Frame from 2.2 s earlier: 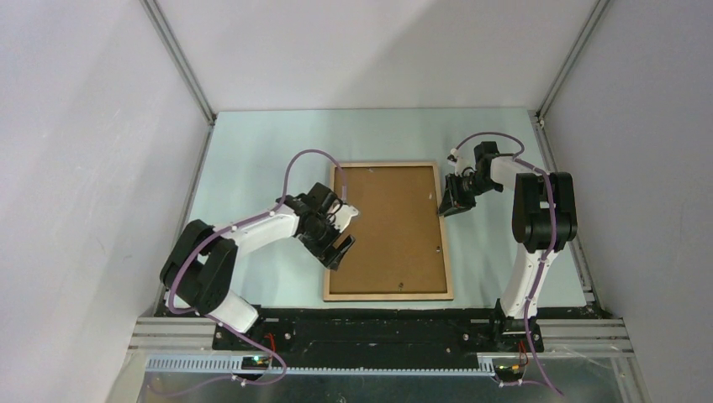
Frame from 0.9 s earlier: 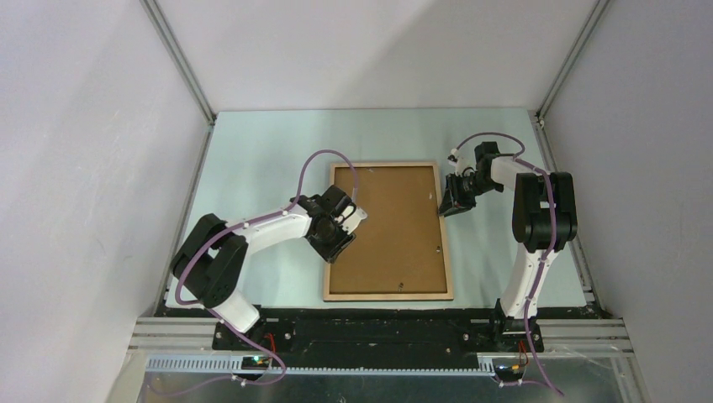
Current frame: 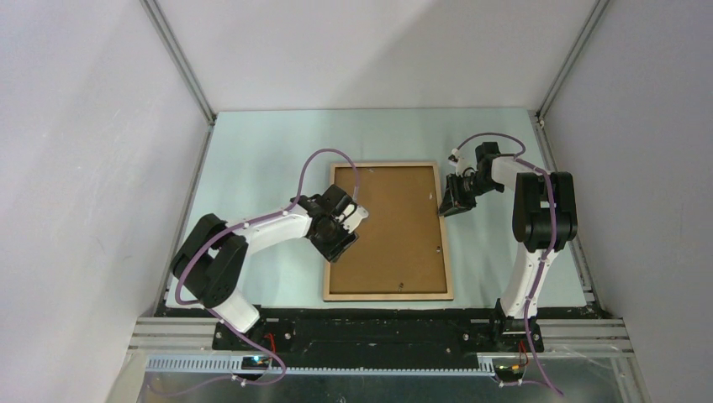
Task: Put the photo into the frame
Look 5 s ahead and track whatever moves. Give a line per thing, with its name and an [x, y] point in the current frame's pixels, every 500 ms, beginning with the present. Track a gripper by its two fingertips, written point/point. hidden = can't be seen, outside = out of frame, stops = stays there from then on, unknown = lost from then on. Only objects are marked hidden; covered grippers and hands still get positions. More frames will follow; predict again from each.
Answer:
robot's left gripper: [325, 248]/[336, 260] [326, 249]/[334, 258] [321, 236]/[338, 255] [320, 208]/[338, 217] [326, 217]/[335, 220] stops
robot's right gripper: [438, 214]/[442, 215] [438, 214]/[442, 215] [439, 214]/[442, 215] [439, 214]/[442, 215] [438, 214]/[442, 215] [435, 210]/[443, 212] [433, 204]/[443, 205] [430, 191]/[441, 191] stops

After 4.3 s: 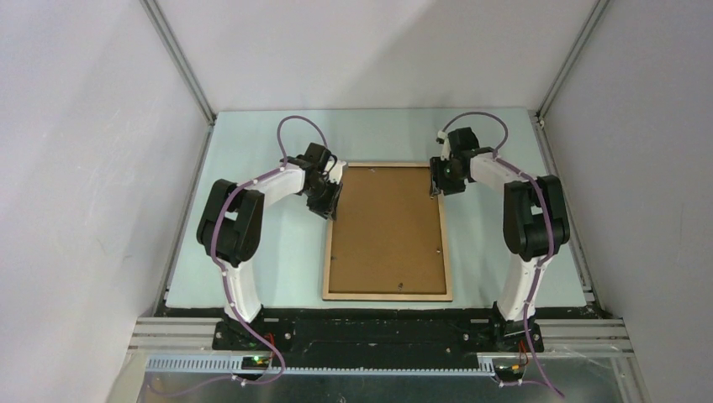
wooden picture frame with brown backing: [387, 230] [387, 230] [387, 230] [387, 230] [387, 230] [387, 230] [387, 230] [387, 230] [387, 229] [388, 222] [388, 216]
robot's right gripper: [431, 194]/[443, 193] [432, 194]/[445, 194] [430, 194]/[443, 194] [432, 196]/[441, 195] [435, 195]/[441, 195] [431, 196]/[442, 195] [438, 202]/[451, 201] [441, 230]/[455, 227] [443, 230]/[444, 230] [440, 210]/[441, 210] [436, 209]/[448, 206]

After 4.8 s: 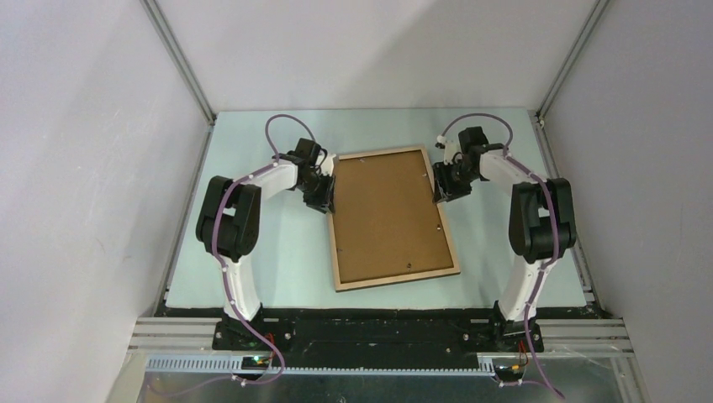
robot's right gripper: [434, 202]/[445, 200] [437, 225]/[449, 222] [436, 226]/[447, 223] [436, 227]/[446, 224] [439, 226]/[445, 224] [440, 226]/[445, 224] [437, 227]/[448, 223] [438, 204]/[448, 202] [435, 203]/[442, 202] stops

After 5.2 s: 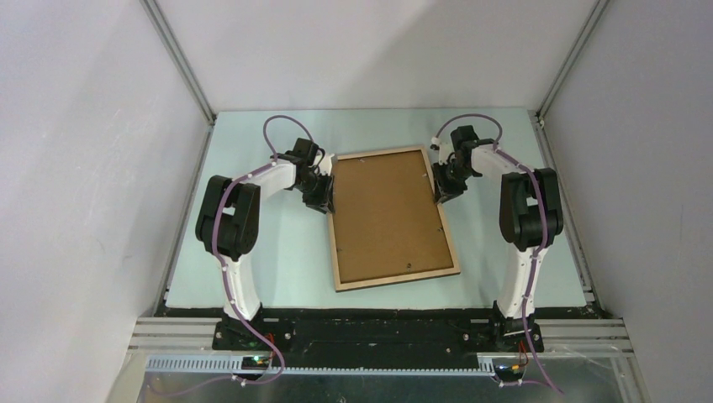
robot's left gripper: [329, 213]/[334, 213] [329, 213]/[334, 213] [323, 212]/[341, 213] [306, 206]/[326, 211] [299, 191]/[321, 197] [307, 205]/[321, 209] [310, 218]/[318, 221] [304, 230]/[317, 234] [301, 208]/[320, 213] stops
robot's right gripper: [435, 203]/[440, 202] [435, 203]/[439, 203] [436, 198]/[439, 197] [436, 186]/[438, 184] [421, 188]/[422, 185] [415, 184]/[416, 181] [409, 178]/[410, 175] [400, 179]/[401, 175] [406, 173]/[416, 160] [444, 188]/[460, 184] [465, 212]/[481, 213]

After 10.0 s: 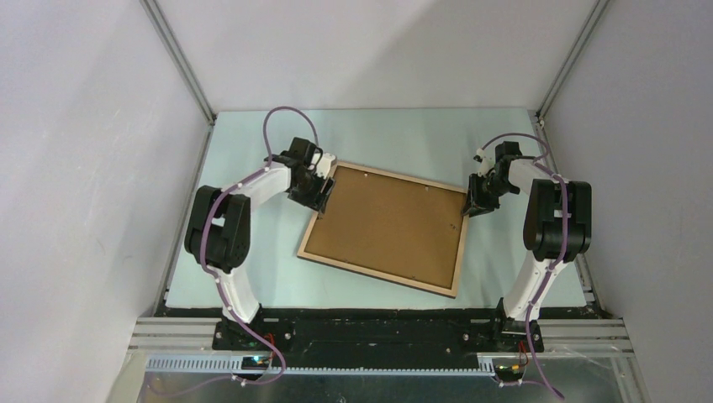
robot's left gripper: [307, 204]/[323, 212] [316, 196]/[326, 199] [321, 197]/[323, 198] [315, 203]/[317, 204] [305, 218]/[307, 218] stops
robot's right gripper: [463, 214]/[467, 215] [463, 214]/[468, 215] [463, 214]/[467, 215] [457, 202]/[461, 203] [439, 185]/[449, 186] [443, 210]/[454, 210] [439, 209]/[452, 207] [442, 206]/[451, 205] stops

